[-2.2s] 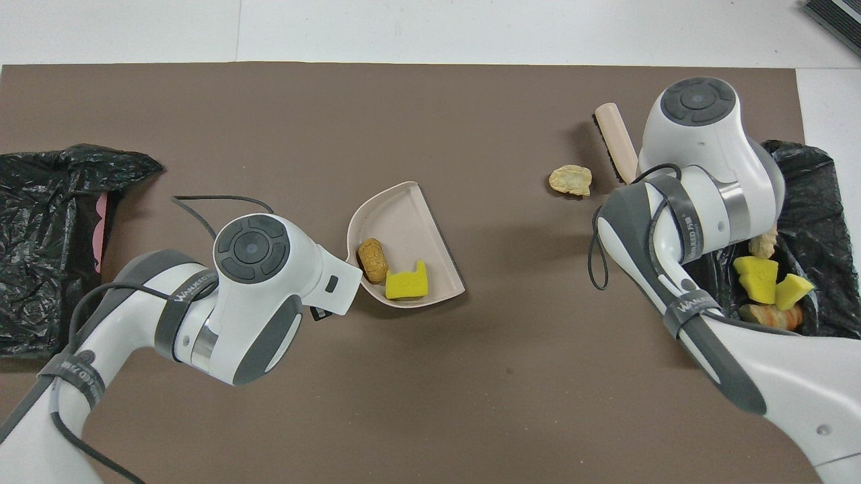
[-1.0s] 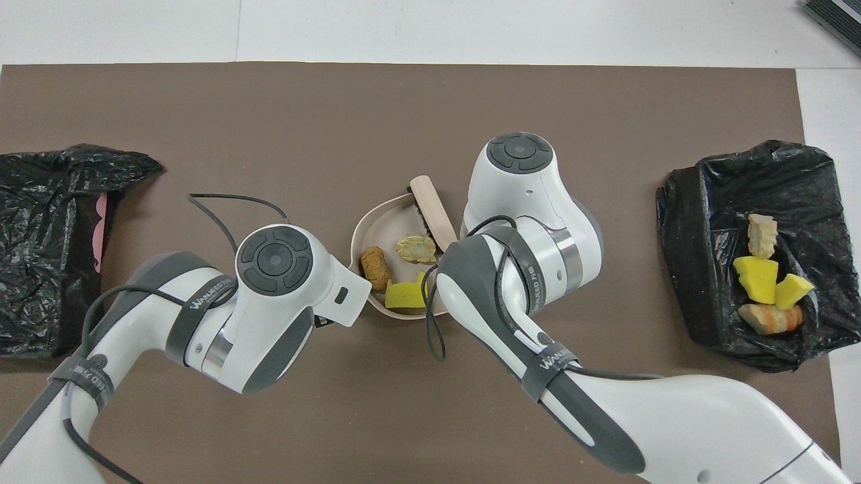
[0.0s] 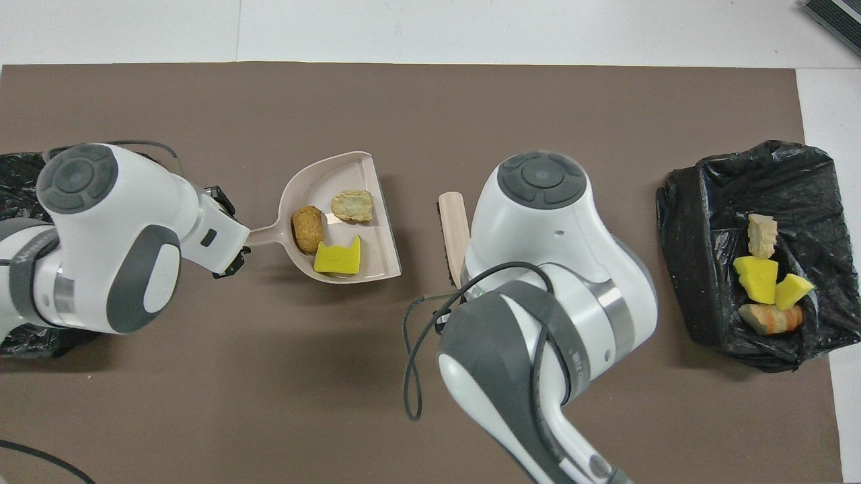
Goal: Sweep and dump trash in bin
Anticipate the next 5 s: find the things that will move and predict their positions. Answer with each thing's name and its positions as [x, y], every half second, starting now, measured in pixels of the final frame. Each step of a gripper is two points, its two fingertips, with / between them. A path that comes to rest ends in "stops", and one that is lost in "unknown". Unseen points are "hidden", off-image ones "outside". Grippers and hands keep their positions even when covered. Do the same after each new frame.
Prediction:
beige dustpan: [328, 221] [233, 201] [118, 209] [44, 226] [1, 238] hidden hidden hidden [19, 229] [66, 225] [152, 214]
beige hand brush: [463, 284] [412, 346] [385, 379] [386, 388] stops
pale yellow food scrap: [352, 206] [262, 186] [147, 194] [53, 213] hidden hidden [3, 231] [2, 236] hidden hidden hidden
brown food nugget: [308, 229] [214, 209] [120, 210] hidden hidden hidden [3, 263] [0, 268] hidden hidden hidden
yellow sponge piece: [339, 257] [245, 241] [149, 246] hidden hidden hidden hidden hidden hidden hidden hidden
robot's left gripper: [242, 247]/[239, 230] [139, 225]/[136, 207] outside outside outside outside outside outside outside outside [74, 283]/[54, 270]
robot's right gripper: [486, 338]/[469, 340] [424, 416]/[406, 416] [388, 443]/[373, 444] [390, 446]/[375, 446] [392, 448]/[377, 447] [399, 444]/[371, 443] [418, 369]/[372, 359] [515, 266]/[463, 240] [650, 218]/[582, 201] [736, 242]/[657, 226] [803, 256]/[717, 234]

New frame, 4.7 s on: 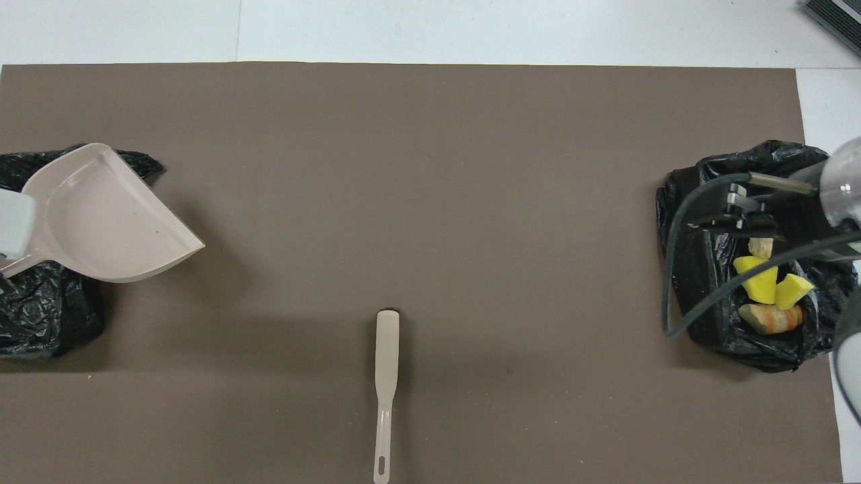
beige dustpan: [94, 223] [190, 209] [296, 205] [381, 199] [393, 201] stops
robot's left gripper: outside [131, 283]/[111, 272] [259, 285]/[239, 276] [359, 270]/[342, 265] [387, 263]/[370, 261] [389, 263]/[364, 261] [340, 231]/[287, 234] [238, 195]/[181, 202] [151, 205]/[87, 208] [137, 215]/[71, 214] [117, 234]/[46, 231]
robot's right gripper: [772, 245]/[690, 225] [815, 253]/[730, 232] [819, 249]/[734, 233] [828, 248]/[743, 232] [834, 246]/[749, 233] [837, 246]/[752, 232] [837, 246]/[752, 232] [837, 246]/[752, 232] [844, 248]/[760, 232] stops

